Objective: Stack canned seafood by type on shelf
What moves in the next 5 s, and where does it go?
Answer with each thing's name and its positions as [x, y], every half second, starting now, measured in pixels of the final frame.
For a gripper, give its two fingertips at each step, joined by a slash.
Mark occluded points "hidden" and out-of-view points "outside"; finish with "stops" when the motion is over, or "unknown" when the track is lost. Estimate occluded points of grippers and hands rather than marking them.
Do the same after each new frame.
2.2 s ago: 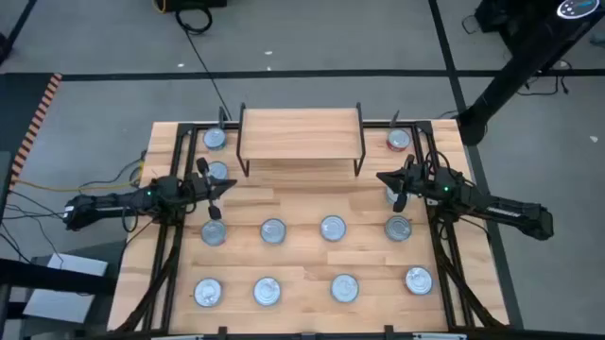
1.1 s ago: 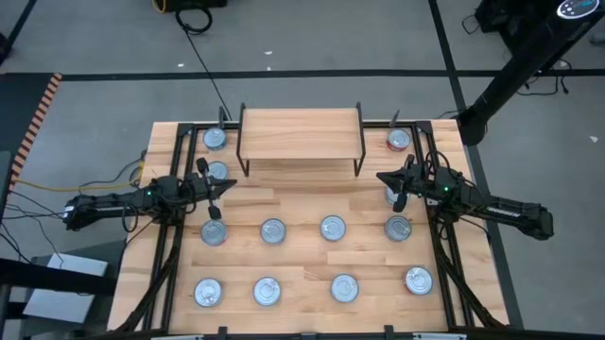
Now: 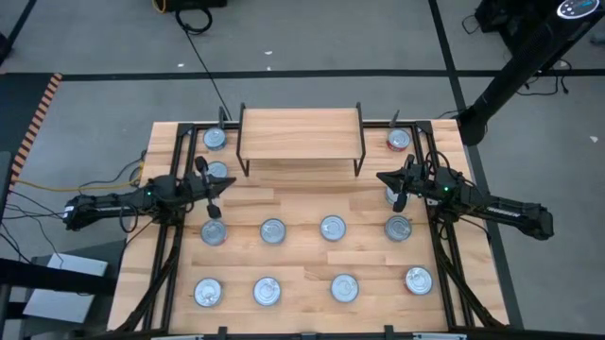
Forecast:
blue-labeled seafood can: [398, 229] [398, 229] [398, 229] [398, 229] [398, 229] [398, 229] [398, 229] [391, 231] [379, 235] [369, 239] [369, 238]
robot's right gripper: [376, 174]/[377, 173] [376, 174]/[376, 173] [376, 174]/[377, 173] [388, 159]/[388, 158] [389, 159]/[389, 159] [384, 202]/[384, 201] [395, 218]/[395, 218] [389, 226]/[389, 226] [371, 235]/[371, 235] [371, 232]/[374, 228] [374, 229]/[376, 224]

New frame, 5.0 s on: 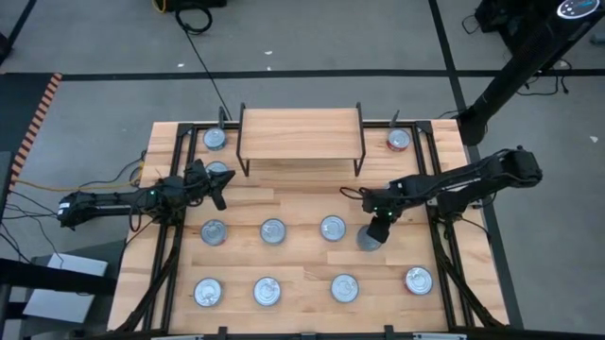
blue-labeled seafood can: [369, 238] [364, 231] [360, 224] [360, 218] [367, 212] [370, 212] hidden hidden hidden [376, 214] [377, 214]
robot's left gripper: [236, 173]/[236, 173] [236, 174]/[236, 174] [236, 174]/[236, 174] [236, 174]/[236, 174] [236, 174]/[236, 174] [236, 174]/[236, 174] [236, 174]/[236, 174] [238, 174]/[238, 174] [241, 177]/[241, 177] [248, 190]/[248, 190] [249, 190]/[249, 190]
robot's right gripper: [374, 229]/[376, 224] [371, 228]/[371, 228] [367, 219]/[367, 219] [366, 211]/[366, 211] [369, 209]/[369, 209] [366, 226]/[367, 226] [380, 229]/[383, 219] [388, 228]/[390, 213] [378, 229]/[381, 215] [374, 223]/[380, 206] [374, 216]/[381, 199]

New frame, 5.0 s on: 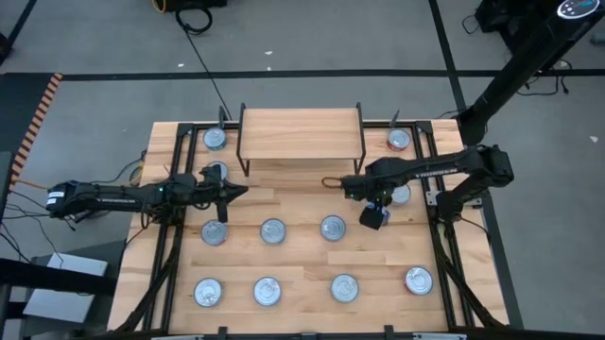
blue-labeled seafood can: [377, 214] [380, 214] [353, 201] [325, 186] [299, 172] [298, 155] [296, 138] [295, 134] [295, 134] [295, 134] [301, 133]
robot's left gripper: [249, 190]/[249, 190] [248, 185]/[248, 186] [248, 185]/[248, 186] [247, 183]/[247, 184] [247, 178]/[247, 178] stops
robot's right gripper: [374, 216]/[381, 199] [379, 219]/[385, 203] [375, 218]/[378, 211] [351, 213]/[353, 206] [300, 157]/[304, 154] [299, 129]/[304, 129] [299, 131]/[307, 132] [300, 125]/[310, 125] [297, 124]/[297, 124] [299, 135]/[299, 134] [309, 130]/[309, 130]

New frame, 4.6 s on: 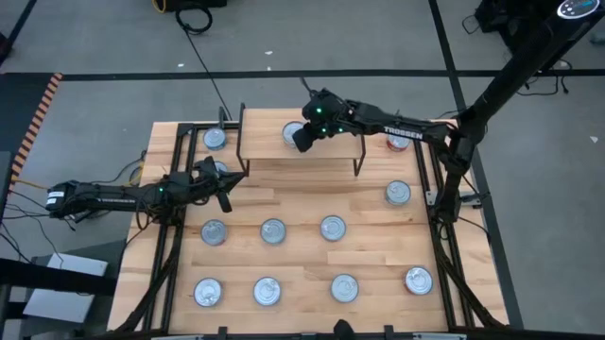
blue-labeled seafood can: [295, 134] [303, 132] [312, 130] [317, 129] [318, 128] [324, 123] [334, 118] [343, 116] stops
robot's right gripper: [301, 133]/[301, 132] [315, 128]/[315, 128] [330, 109]/[330, 109] [315, 128]/[316, 127] [317, 127]/[317, 127] [327, 121]/[328, 120] [338, 116]/[338, 116] [345, 113]/[345, 112] [343, 114]/[343, 113] [341, 116]/[341, 115] [337, 120]/[337, 120]

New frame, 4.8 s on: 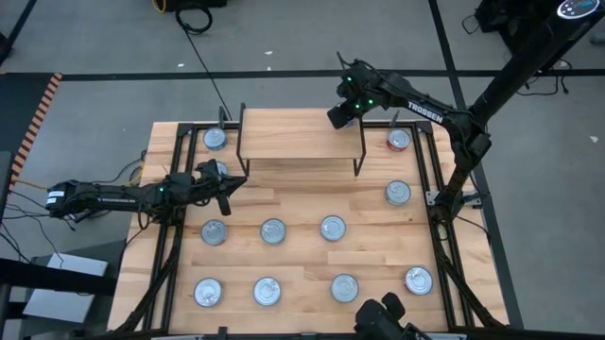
robot's left gripper: [247, 179]/[248, 180] [247, 179]/[248, 180] [246, 173]/[246, 173] [247, 180]/[247, 180] [253, 193]/[253, 193] [257, 201]/[257, 202] [247, 221]/[246, 221] [231, 233]/[231, 233] [233, 234]/[237, 237] [228, 235]/[235, 238] [220, 233]/[226, 238]
robot's right gripper: [339, 117]/[339, 117] [334, 122]/[335, 121] [328, 115]/[328, 114] [299, 135]/[299, 135] [295, 168]/[295, 168] [312, 194]/[312, 194] [363, 220]/[363, 220] [384, 211]/[384, 211] [386, 214]/[386, 214] [387, 212]/[387, 212] [387, 208]/[387, 208]

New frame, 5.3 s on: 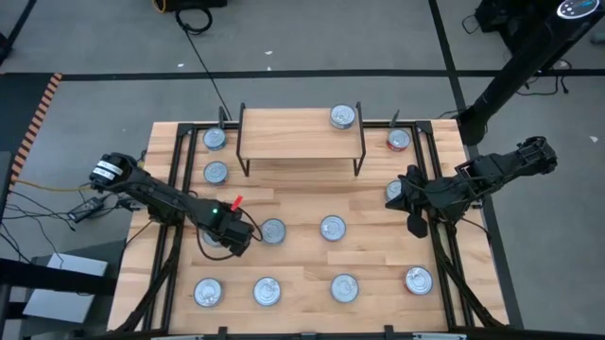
silver-lidded seafood can: [215, 234] [223, 238] [228, 240] [229, 241] [227, 239] hidden hidden hidden hidden hidden [227, 239]
robot's left gripper: [224, 237]/[227, 239] [242, 247]/[242, 247] [242, 247]/[245, 251] [241, 246]/[245, 251] [242, 253]/[242, 253] [232, 244]/[235, 247] [225, 242]/[231, 249] [233, 246]/[237, 252] stops

